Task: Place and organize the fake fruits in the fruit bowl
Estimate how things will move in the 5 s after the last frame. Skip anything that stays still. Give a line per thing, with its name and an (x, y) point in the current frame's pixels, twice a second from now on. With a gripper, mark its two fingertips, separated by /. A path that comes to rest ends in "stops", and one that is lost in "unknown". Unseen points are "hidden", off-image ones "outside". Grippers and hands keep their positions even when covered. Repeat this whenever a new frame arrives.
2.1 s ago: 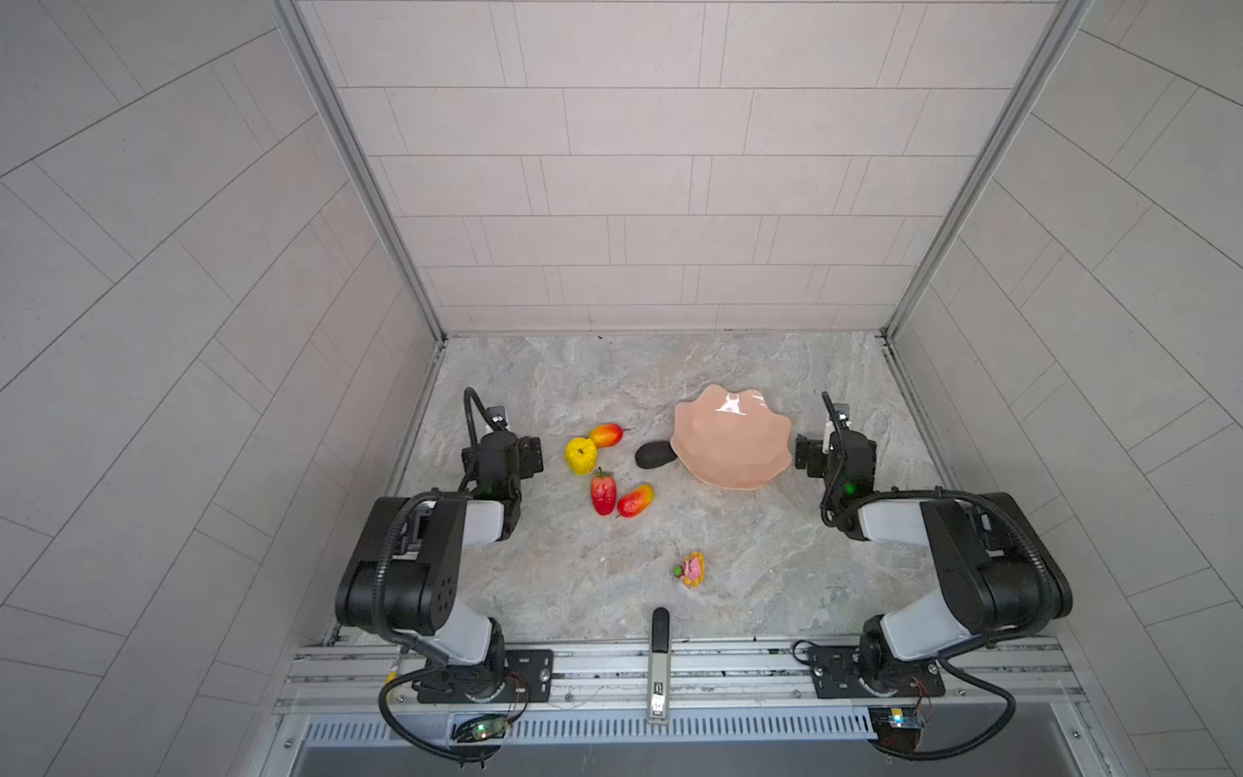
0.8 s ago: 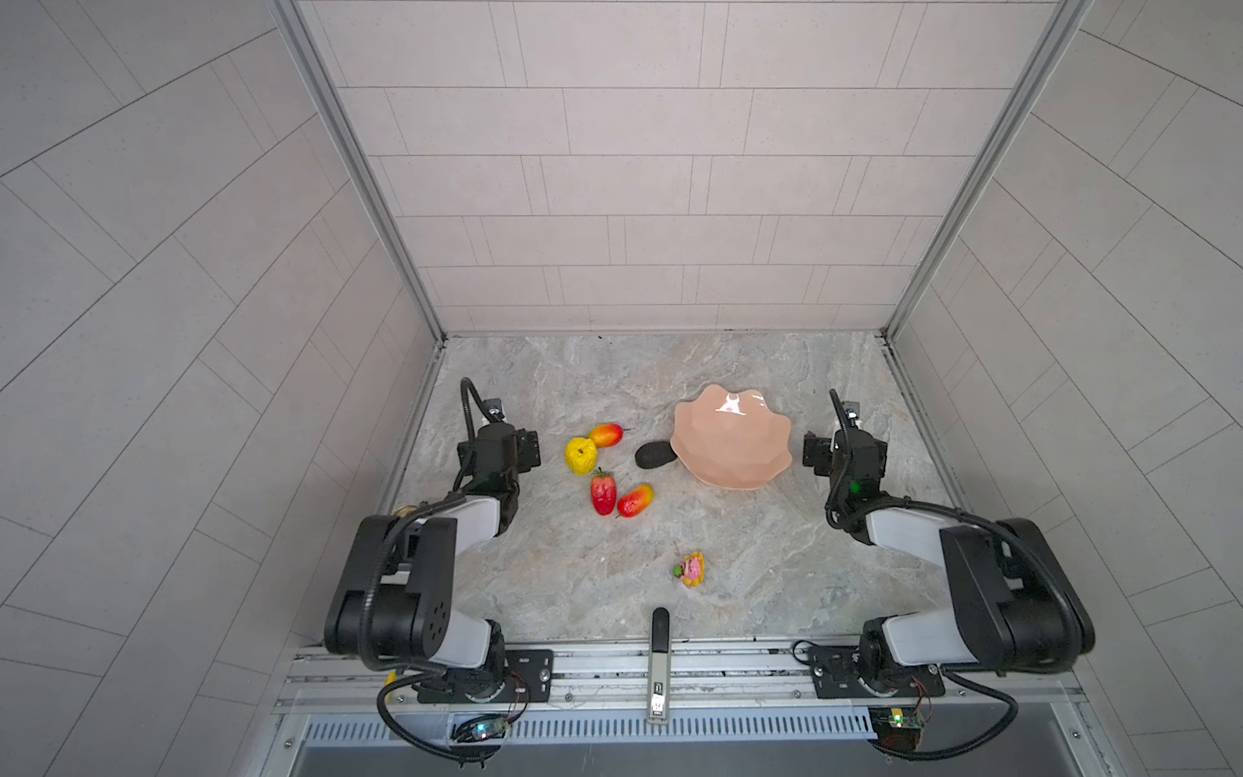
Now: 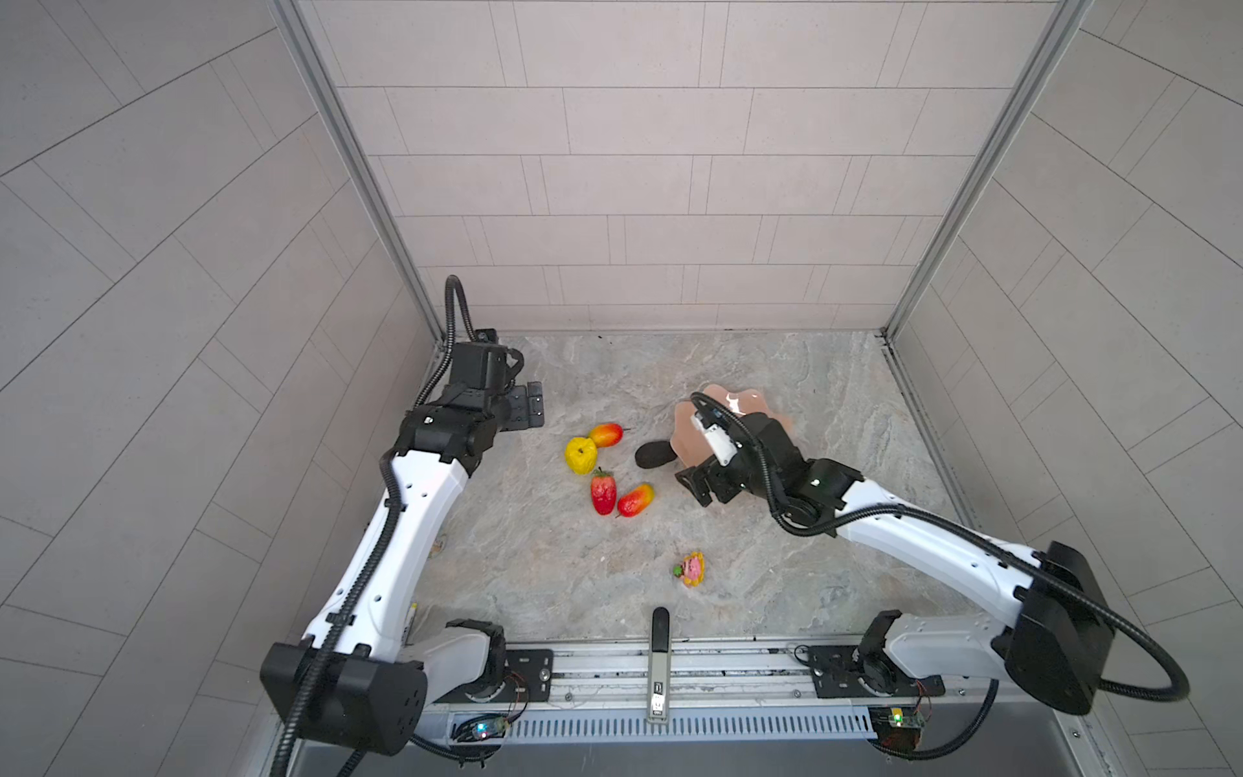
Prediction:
red-orange mango: (635, 501) hidden hidden hidden hidden hidden hidden (732, 441) stops
left gripper: (540, 390)/(540, 422) (549, 409)/(549, 442) stops
right gripper: (678, 476)/(703, 505) (611, 502)/(634, 527) (610, 504)/(633, 526) (617, 504)/(638, 525) (622, 489)/(643, 510) (673, 447)/(692, 468) (698, 429)/(715, 452) (689, 424)/(707, 449) (627, 440)/(648, 465) (591, 493)/(614, 518) (594, 487)/(618, 510)

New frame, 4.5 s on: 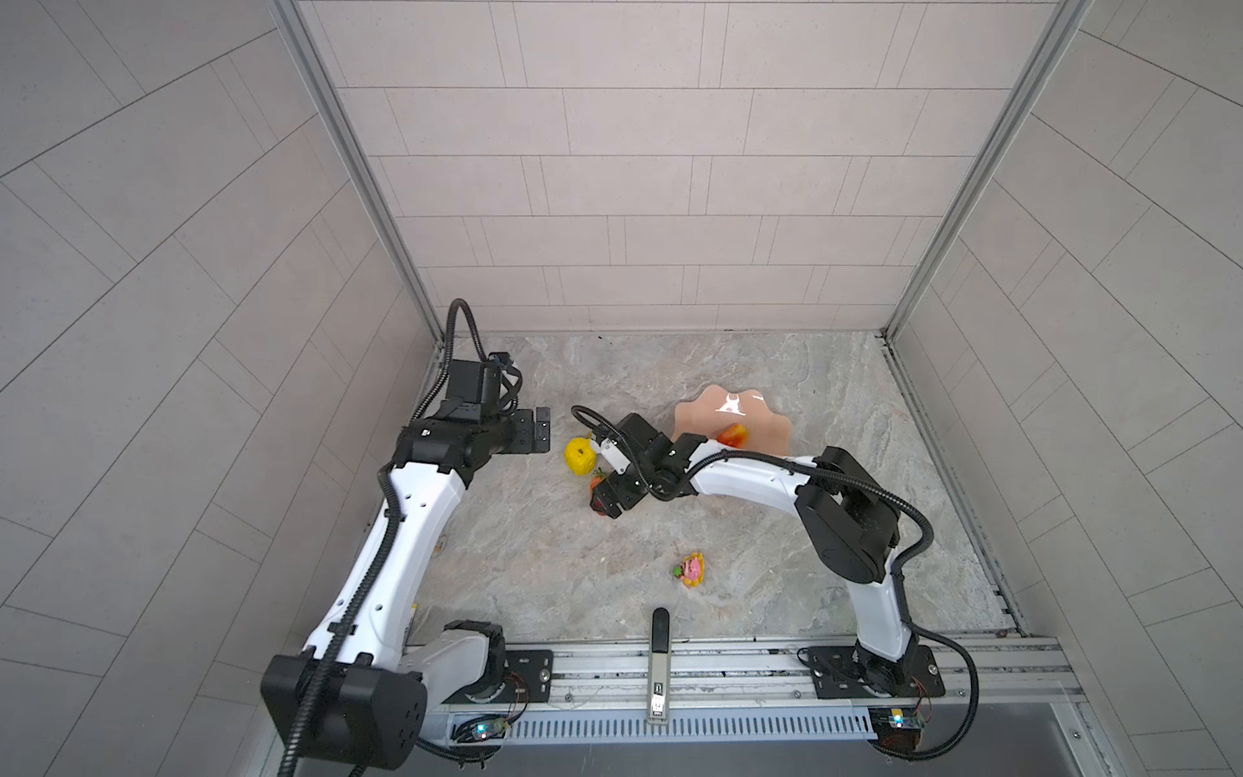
red strawberry: (602, 491) (608, 488) (646, 457) (701, 418) (715, 428) (726, 435) hidden (726, 433) stops
yellow apple: (581, 455) (581, 455) (581, 455) (581, 455) (581, 455) (581, 455) (581, 455) (580, 455) (579, 456) (635, 445) (739, 423)
right gripper: (590, 493)/(614, 519) (594, 487)/(617, 510) (630, 455)/(652, 477) (686, 416)/(704, 439) (688, 419)/(706, 445) (650, 427)/(669, 455) (576, 449)/(599, 473) (553, 453)/(578, 472) (561, 460)/(585, 479) (622, 443)/(641, 466) (727, 421)/(743, 446)

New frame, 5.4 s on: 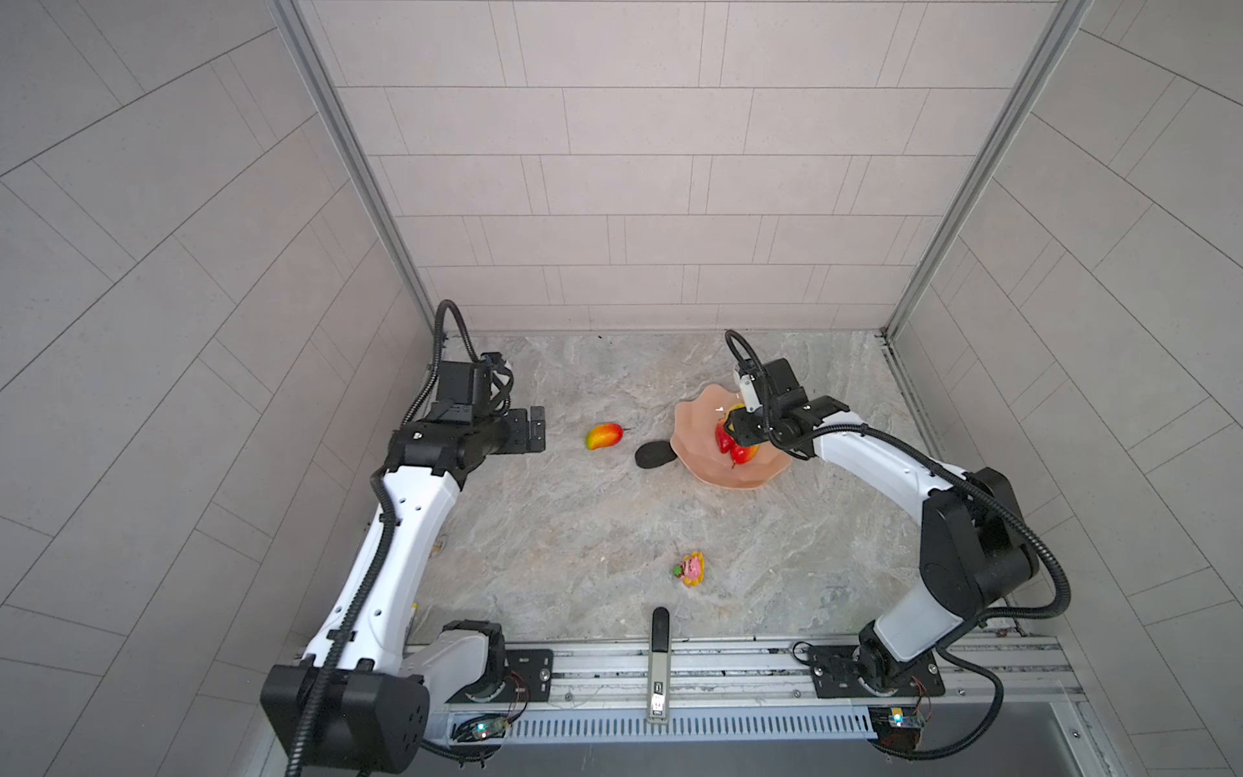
yellow apple: (742, 423) (707, 427) (715, 445) stops
red-orange mango with stem: (604, 435) (604, 435) (604, 435) (604, 435) (604, 436) (604, 439) (615, 441) (684, 417) (711, 408) (715, 418) hidden
right gripper: (728, 422)/(746, 447) (689, 422)/(707, 445) (680, 416)/(697, 443) (641, 416)/(661, 440) (593, 439)/(616, 460) (591, 437)/(611, 457) (614, 435)/(628, 458) (679, 417)/(697, 440) (703, 410)/(724, 433) (691, 412)/(715, 435) (635, 451)/(660, 472)

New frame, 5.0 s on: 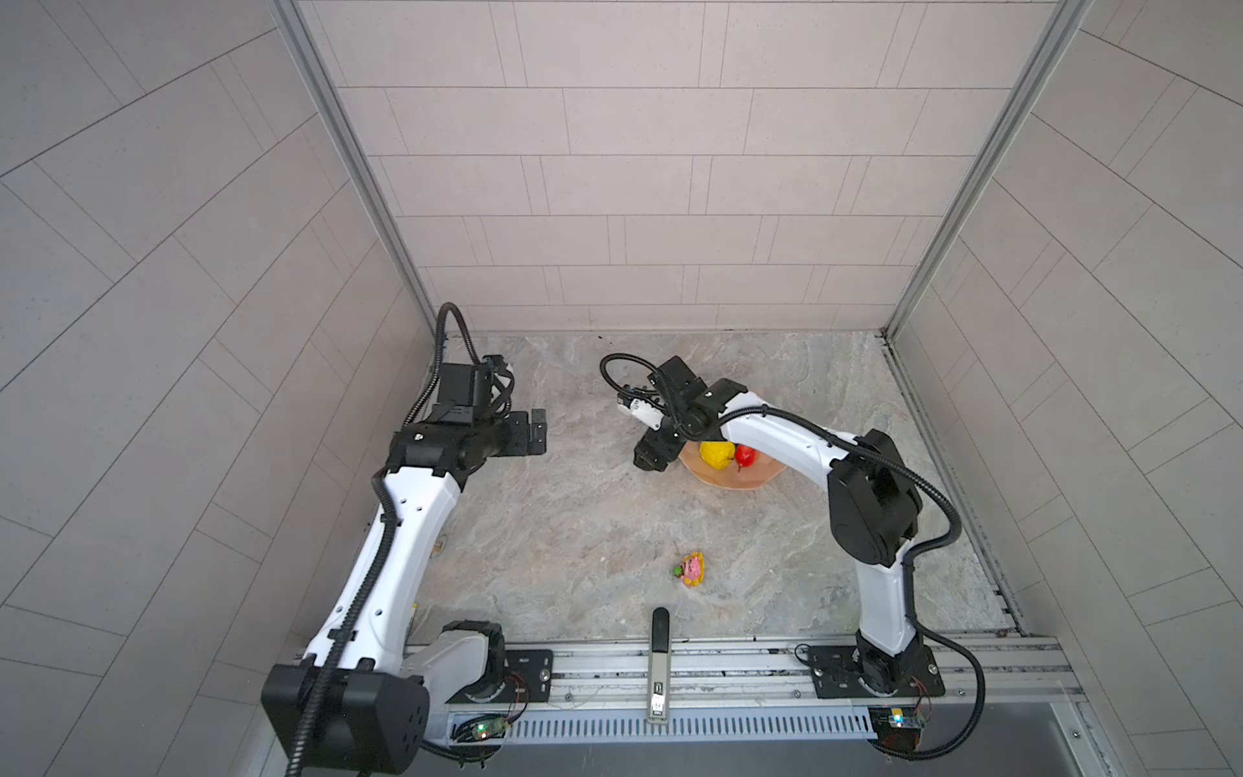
red-orange mango: (748, 449) (749, 449) (751, 449) (752, 448) (752, 447) (754, 447) hidden (775, 431) stops
yellow apple: (717, 451) (718, 451) (720, 452) (723, 453) (725, 453) (731, 452) (747, 448) stops
dark avocado: (656, 455) (656, 457) (654, 456) (664, 437) (684, 444) (699, 447) (719, 450) stops
left gripper: (544, 416)/(544, 449) (544, 416)/(544, 449) (544, 416)/(544, 449) (544, 416)/(544, 449) (544, 416)/(544, 449) (544, 416)/(544, 449) (545, 416)/(545, 449) (544, 418)/(528, 446) (537, 456)/(460, 466) stops
right gripper: (635, 451)/(660, 472) (638, 453)/(663, 475) (639, 450)/(664, 471) (652, 429)/(677, 454) (671, 432)/(698, 461) (689, 435)/(712, 463) (725, 435)/(739, 467) (804, 446)/(825, 477) (821, 479)/(905, 493) (800, 454)/(878, 463) (797, 451)/(875, 459)

